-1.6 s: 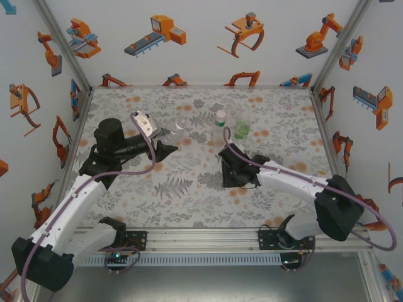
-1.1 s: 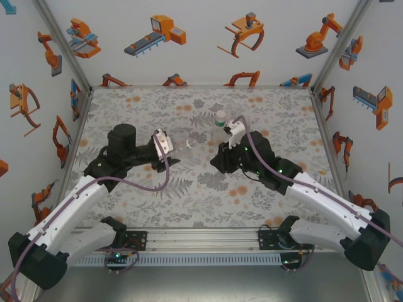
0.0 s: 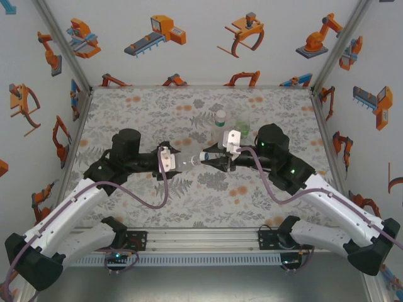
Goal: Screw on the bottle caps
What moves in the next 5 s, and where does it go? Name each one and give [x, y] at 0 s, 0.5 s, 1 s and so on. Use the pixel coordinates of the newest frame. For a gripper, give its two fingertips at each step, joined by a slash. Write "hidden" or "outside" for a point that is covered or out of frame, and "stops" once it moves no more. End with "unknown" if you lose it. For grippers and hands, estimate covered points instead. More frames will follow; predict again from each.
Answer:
white and blue bottle cap: [204, 156] [202, 158] [200, 160] [199, 161] [199, 162] [198, 163] [198, 164] [197, 164] [194, 161] stops
robot's right gripper: [200, 158]/[201, 148] [199, 163]/[199, 152] [196, 163]/[196, 152] [196, 166]/[195, 155] [195, 167]/[195, 157] [195, 168]/[194, 157] [193, 168]/[192, 158] [193, 168]/[193, 158] [189, 155]/[193, 148] [191, 145]/[196, 146] [193, 147]/[201, 149]

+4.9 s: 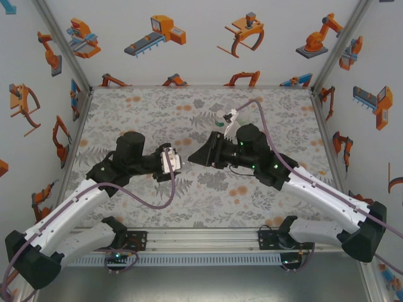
white and blue bottle cap: [193, 159] [196, 160] [199, 160] [199, 163] [199, 164] [199, 163] [198, 162] [196, 158] [192, 155] [194, 157] [198, 161]
robot's right gripper: [193, 146]/[200, 148] [202, 144]/[212, 143] [207, 163]/[213, 150] [199, 169]/[199, 152] [197, 168]/[197, 153] [196, 169]/[196, 156] [195, 169]/[194, 158] [193, 153]/[196, 146] [195, 142]/[200, 142] [194, 142]/[204, 141] [197, 161]/[203, 143]

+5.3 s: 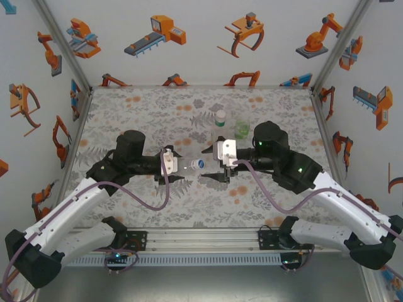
white and blue bottle cap: [199, 164] [199, 165] [197, 162] [194, 159] [192, 158] [195, 159] [198, 161] [199, 164] [199, 164] [198, 165] [194, 158]
robot's right gripper: [199, 173]/[199, 153] [195, 174]/[193, 160] [194, 172]/[193, 161] [191, 157]/[194, 149] [195, 144]/[200, 145] [194, 145]/[202, 144] [201, 159]/[206, 144] [197, 173]/[196, 156] [195, 172]/[194, 157] [194, 170]/[193, 159] [188, 154]/[191, 146]

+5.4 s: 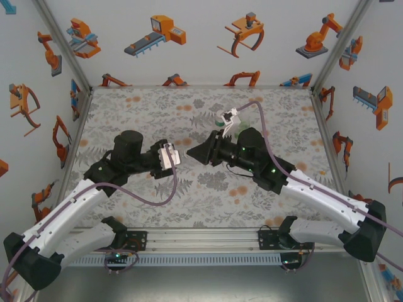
clear plastic bottle: [174, 158] [174, 158] [177, 161] [180, 167] [180, 170] [179, 169] [177, 165] [175, 159] [175, 155] [179, 159] [180, 166]
white and blue bottle cap: [191, 153] [191, 153] [193, 157] [196, 164] [197, 168] [197, 168] [195, 162] [192, 154] [192, 150] [196, 155] [197, 163]
robot's left gripper: [179, 150]/[182, 165] [181, 149]/[184, 164] [184, 152]/[186, 168] [188, 161]/[188, 177] [190, 165]/[188, 181] [190, 165]/[188, 181] [185, 157]/[186, 173] [180, 149]/[183, 163] [179, 146]/[183, 161] [185, 152]/[187, 167] [188, 160]/[188, 176]
robot's right gripper: [193, 139]/[198, 139] [196, 138]/[201, 139] [199, 145]/[208, 135] [200, 177]/[200, 159] [194, 176]/[192, 163] [193, 173]/[192, 162] [192, 156]/[196, 149] [195, 140]/[200, 141] [194, 136]/[200, 138] [201, 148]/[209, 136] [198, 172]/[198, 155]

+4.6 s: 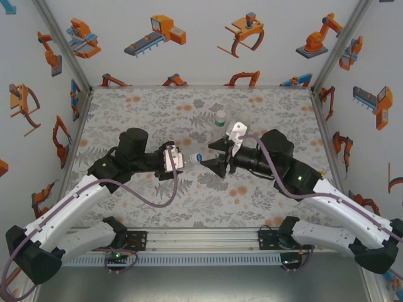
clear plastic bottle: [179, 161] [180, 167] [179, 167] [179, 165] [175, 160] [173, 157] [176, 162] [178, 167] [180, 171] [179, 169] [178, 164]
white and blue bottle cap: [197, 158] [197, 164] [196, 166] [196, 162] [192, 155] [190, 151] [192, 158] [195, 165] [196, 169] [196, 167] [194, 162]
robot's left gripper: [187, 154]/[188, 170] [189, 160]/[188, 176] [189, 161]/[188, 177] [188, 161]/[188, 176] [182, 152]/[184, 167] [175, 148]/[179, 162] [181, 151]/[184, 166] [189, 163]/[188, 179] [189, 164]/[188, 180] [188, 163]/[187, 179] [184, 156]/[186, 172]
robot's right gripper: [200, 155]/[207, 140] [196, 174]/[195, 157] [192, 174]/[191, 161] [192, 169]/[191, 159] [187, 148]/[192, 141] [189, 132]/[195, 134] [194, 132]/[201, 130] [194, 168]/[196, 151] [192, 174]/[191, 160] [191, 171]/[191, 161] [189, 159]/[192, 151]

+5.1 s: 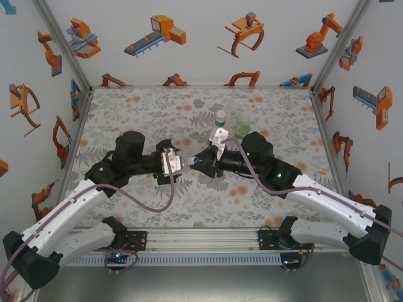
clear plastic bottle: [178, 163] [194, 155] [212, 154] [223, 159] stops
white and blue bottle cap: [194, 161] [205, 152] [216, 146] [224, 147] stops
robot's left gripper: [184, 152]/[186, 172] [184, 146]/[187, 171] [183, 146]/[187, 170] [183, 145]/[187, 170] [182, 145]/[187, 169] [182, 143]/[187, 169] [168, 129]/[183, 152] [134, 140]/[155, 149] [113, 138]/[136, 140] [113, 131]/[135, 132] [120, 145]/[140, 145]
robot's right gripper: [189, 159]/[192, 151] [194, 147]/[199, 141] [214, 132]/[221, 129] [216, 137]/[223, 135] [216, 138]/[223, 134] [217, 134]/[228, 130] [244, 119]/[268, 114] [274, 145]/[297, 146] [273, 143]/[294, 145] [276, 142]/[298, 146] [277, 142]/[299, 146]

